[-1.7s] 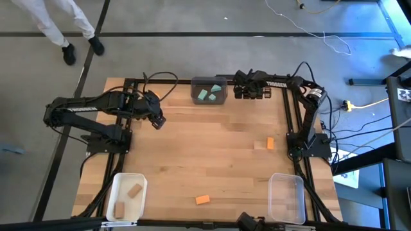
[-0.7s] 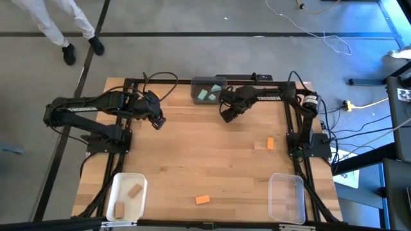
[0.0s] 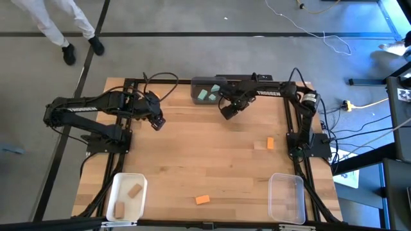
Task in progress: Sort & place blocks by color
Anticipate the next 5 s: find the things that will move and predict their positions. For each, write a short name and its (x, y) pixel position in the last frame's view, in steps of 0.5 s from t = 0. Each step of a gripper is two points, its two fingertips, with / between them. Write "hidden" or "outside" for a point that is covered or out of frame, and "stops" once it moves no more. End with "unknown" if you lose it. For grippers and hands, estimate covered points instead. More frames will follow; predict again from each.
robot's left gripper: (155, 109)/(160, 114) (155, 109)/(160, 114) (156, 110)/(160, 115) (156, 112)/(160, 116) (156, 113)/(160, 118) (159, 113)/(163, 116) (162, 105)/(167, 107) (164, 106)/(169, 108) (146, 113)/(149, 116) (143, 119)/(144, 123) (147, 115)/(147, 121)
robot's right gripper: (234, 112)/(239, 109) (234, 112)/(240, 107) (233, 113)/(240, 109) (232, 113)/(236, 111) (229, 112)/(232, 109) (209, 102)/(212, 98) (186, 104)/(186, 98) (181, 105)/(181, 100) (169, 121)/(170, 115) (162, 137)/(162, 130) (160, 130)/(162, 123)

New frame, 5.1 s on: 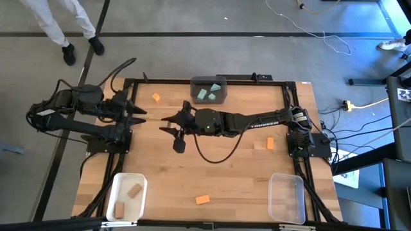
small tan wooden block: (163, 124) (164, 108) (163, 103) (163, 102) (162, 103) (159, 103) (156, 104) stops
robot's left gripper: (148, 114)/(147, 121) (152, 110)/(151, 118) (156, 103)/(155, 111) (162, 103)/(161, 112) (164, 104)/(163, 113) (166, 102)/(165, 110) (166, 101)/(166, 109) stops
robot's right gripper: (160, 127)/(162, 120) (161, 111)/(164, 107) (160, 104)/(162, 100) stops

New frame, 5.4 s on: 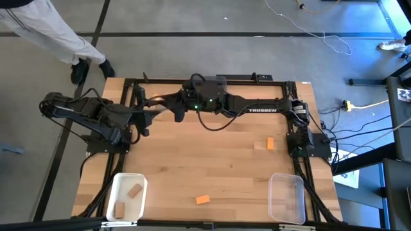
small tan wooden block: (157, 108) (153, 120) (140, 138) hidden hidden hidden hidden hidden (125, 184) stops
robot's left gripper: (163, 102)/(164, 108) (157, 111)/(157, 117) (144, 138)/(143, 143) (124, 160)/(124, 165) (122, 183)/(122, 189) (123, 187)/(124, 193) (122, 187)/(123, 195) (128, 183)/(129, 191) (134, 154)/(137, 161) (142, 122)/(148, 125) (145, 103)/(151, 104)
robot's right gripper: (159, 101)/(162, 97) (166, 100)/(169, 94) (182, 115)/(183, 107) (195, 138)/(193, 131) (195, 139)/(193, 131) (195, 139)/(193, 131) (195, 139)/(193, 131) (199, 140)/(198, 132) (205, 136)/(206, 129) (207, 131)/(208, 124) (207, 128)/(209, 121)

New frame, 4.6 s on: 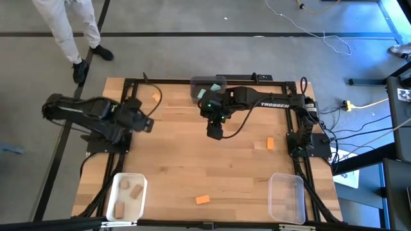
robot's left gripper: (142, 117)/(148, 120) (146, 99)/(153, 101) (149, 95)/(155, 98) (151, 97)/(156, 100) (152, 95)/(157, 97) (153, 95)/(158, 98) (151, 93)/(156, 97) (151, 96)/(156, 100) (154, 97)/(159, 101) (155, 98)/(159, 102) (159, 99)/(163, 103)
robot's right gripper: (207, 130)/(209, 123) (207, 128)/(209, 121) (206, 127)/(209, 121) (205, 126)/(208, 120) (203, 123)/(206, 117) (203, 123)/(206, 117) (203, 123)/(206, 117) (203, 122)/(206, 116) (203, 119)/(207, 113) stops

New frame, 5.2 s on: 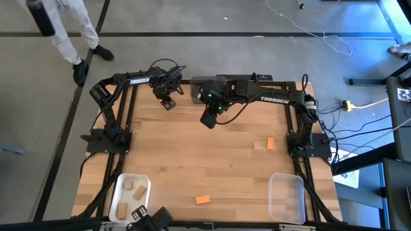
small orange block: hidden hidden (162, 99) (161, 103) (160, 109) (158, 111) (158, 111) hidden hidden hidden hidden
robot's left gripper: (162, 99)/(165, 104) (164, 97)/(168, 102) (163, 95)/(167, 99) (163, 98)/(167, 103) (163, 104)/(167, 109) (158, 105)/(163, 110) (157, 109)/(160, 114) (157, 106)/(159, 112) (152, 107)/(155, 112) (151, 109)/(154, 114) (157, 115)/(159, 121)

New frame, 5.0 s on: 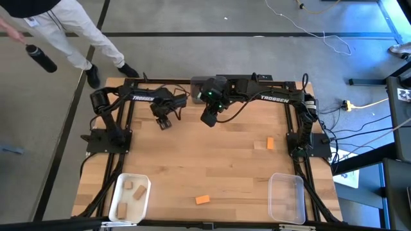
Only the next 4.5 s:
robot's left gripper: (157, 115)/(159, 121) (166, 118)/(168, 124) (165, 113)/(167, 119) (164, 116)/(166, 121) (167, 116)/(169, 121) (165, 117)/(168, 123) (166, 117)/(169, 123) stops

